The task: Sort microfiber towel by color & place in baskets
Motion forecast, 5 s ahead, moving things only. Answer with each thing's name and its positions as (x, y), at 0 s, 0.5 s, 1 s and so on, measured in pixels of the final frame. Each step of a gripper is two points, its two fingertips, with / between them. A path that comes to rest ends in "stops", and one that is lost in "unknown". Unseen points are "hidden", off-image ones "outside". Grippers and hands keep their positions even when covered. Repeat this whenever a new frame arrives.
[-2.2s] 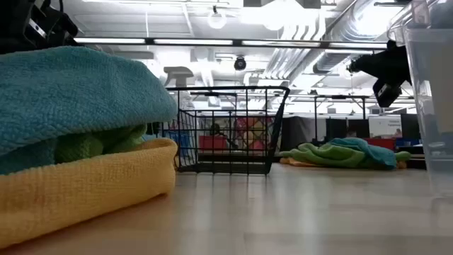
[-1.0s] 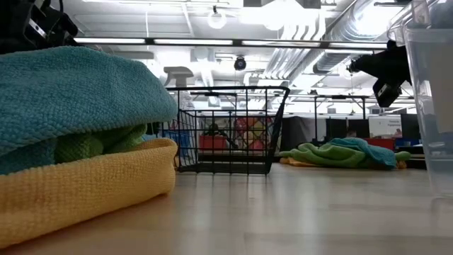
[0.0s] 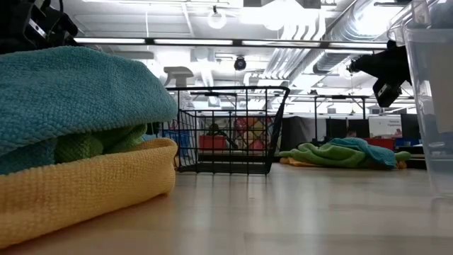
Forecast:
green microfiber towel: (335, 155) (335, 155) (335, 155) (335, 155) (335, 155) (336, 129) (337, 64) hidden (344, 4) hidden hidden
blue microfiber towel: (364, 152) (364, 152) (364, 152) (364, 152) (364, 152) (370, 153) (386, 155) stops
orange microfiber towel: (333, 162) (333, 162) (333, 162) (333, 162) (333, 162) (326, 161) (310, 158) stops
robot's right gripper: (355, 65)/(355, 65) (355, 65)/(355, 65) (339, 30)/(339, 30) (333, 134)/(340, 139) (324, 156)/(331, 154) (312, 99)/(312, 99) (332, 19)/(332, 19) outside outside outside outside

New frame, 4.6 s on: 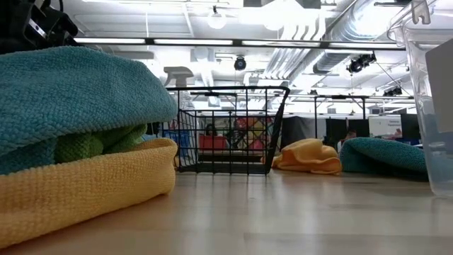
robot's left gripper: (114, 49)/(114, 48) (114, 49)/(114, 49) (114, 49)/(114, 49) (114, 49)/(114, 48) (114, 49)/(114, 48) (114, 49)/(114, 48) (112, 7)/(112, 7) outside (71, 97)/(79, 95) (74, 132)/(92, 128) (83, 143)/(97, 140)
robot's right gripper: outside outside outside outside outside outside (315, 6)/(323, 24) (308, 18)/(317, 33) (308, 21)/(316, 35) stops

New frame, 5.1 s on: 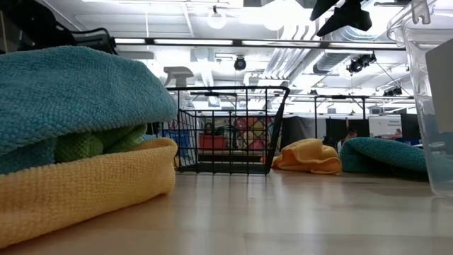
green microfiber towel: hidden (124, 124) (127, 79) (164, 49) (190, 44) (216, 40) (213, 29) (202, 17) (200, 8) (230, 12) (222, 7)
blue microfiber towel: (142, 144) (142, 144) (148, 139) (169, 147) stops
robot's left gripper: (87, 143)/(92, 142) (107, 85)/(107, 85) (116, 13)/(116, 13) outside outside outside outside outside outside outside outside
robot's right gripper: (310, 22)/(317, 36) (310, 22)/(317, 36) (310, 22)/(317, 35) outside/(303, 3) outside outside outside outside outside outside outside

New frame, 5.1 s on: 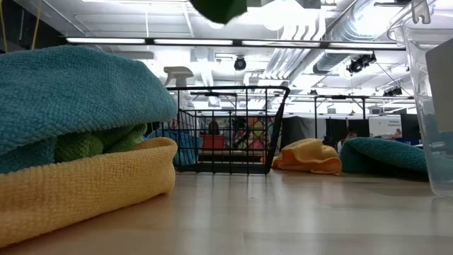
green microfiber towel: (219, 6) (207, 6) (262, 7) (346, 13) hidden hidden hidden (451, 156) stops
robot's right gripper: outside outside outside outside outside outside outside outside outside outside (363, 47)/(388, 59)

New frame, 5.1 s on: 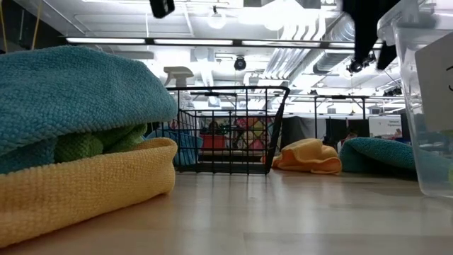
blue microfiber towel: (388, 158) (388, 159) (366, 147) (306, 114) (247, 80) (220, 111) (210, 147) stops
blue microfiber towel: (169, 147) (169, 147) (169, 147) (169, 147) (169, 147) (169, 147) (169, 147) (169, 147) (167, 150) (163, 149) (191, 115)
robot's left gripper: outside outside outside outside outside outside (155, 33)/(163, 19) (148, 114)/(159, 109) (151, 137)/(162, 137) (155, 126)/(155, 126) (158, 25)/(158, 25)
robot's right gripper: (356, 66)/(377, 72) (360, 144)/(376, 142) (373, 156)/(381, 154) (313, 26)/(313, 26) (246, 21)/(246, 21) (214, 63)/(225, 73) (227, 9)/(243, 34) outside/(257, 22) outside/(258, 18) outside/(259, 11) outside/(257, 2)

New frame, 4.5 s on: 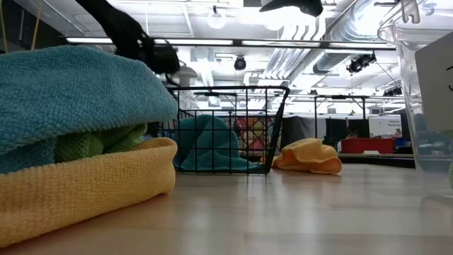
blue microfiber towel: (163, 149) (191, 115) (219, 80) (248, 46) (218, 98) (222, 104) (231, 126) (232, 130) stops
blue microfiber towel: (74, 101) (74, 101) (74, 101) (74, 101) (74, 101) (74, 101) (74, 101) (74, 101) (76, 82) (78, 58) (132, 41)
robot's left gripper: (155, 126)/(155, 126) (158, 25)/(158, 25) outside outside (217, 27)/(217, 27) (216, 27)/(217, 19) outside (136, 10)/outside (147, 76)/(126, 52) (135, 93)/(126, 86) outside
robot's right gripper: outside/(259, 11) outside/(257, 2) outside outside outside outside outside outside outside outside outside

